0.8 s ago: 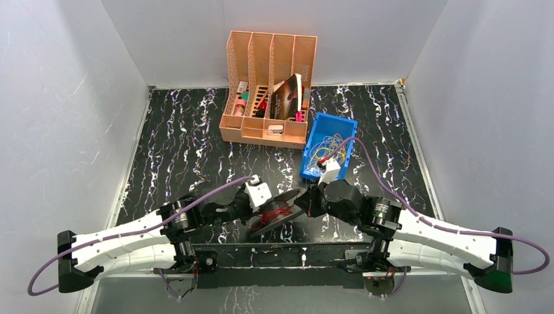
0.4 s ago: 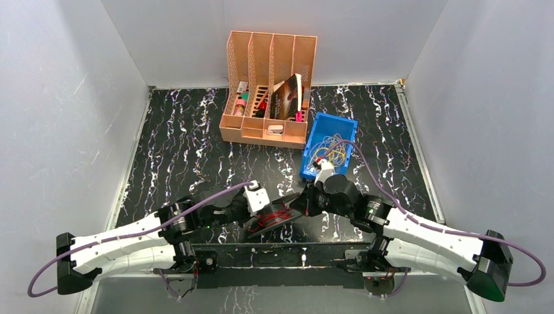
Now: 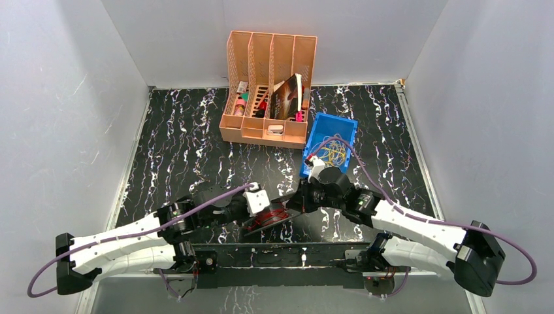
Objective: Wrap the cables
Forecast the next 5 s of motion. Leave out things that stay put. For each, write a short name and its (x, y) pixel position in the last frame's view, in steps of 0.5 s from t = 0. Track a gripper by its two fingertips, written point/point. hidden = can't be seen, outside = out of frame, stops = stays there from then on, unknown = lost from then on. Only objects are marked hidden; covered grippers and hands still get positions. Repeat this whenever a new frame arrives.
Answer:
black spool with red cable: (272, 215) (262, 210) (242, 199) (234, 169) (231, 161) (222, 166) (214, 168) (216, 171) (217, 173) (218, 176) (219, 178)
robot's left gripper: (265, 204)/(265, 205) (260, 196)/(261, 197) (250, 182)/(250, 183) (241, 162)/(241, 163) (243, 158)/(243, 158) (236, 165)/(236, 166) (233, 170)/(235, 175) (238, 173)/(245, 187) (251, 171)/(267, 190) (247, 156)/(270, 166) (218, 148)/(245, 150)
robot's right gripper: (287, 204)/(287, 204) (293, 201)/(295, 200) (294, 195)/(300, 193) (303, 189)/(311, 188) (310, 189)/(322, 189) (317, 189)/(330, 191) (317, 192)/(331, 195) (317, 192)/(332, 195) (316, 186)/(337, 188) (313, 175)/(337, 176) (316, 161)/(341, 162)

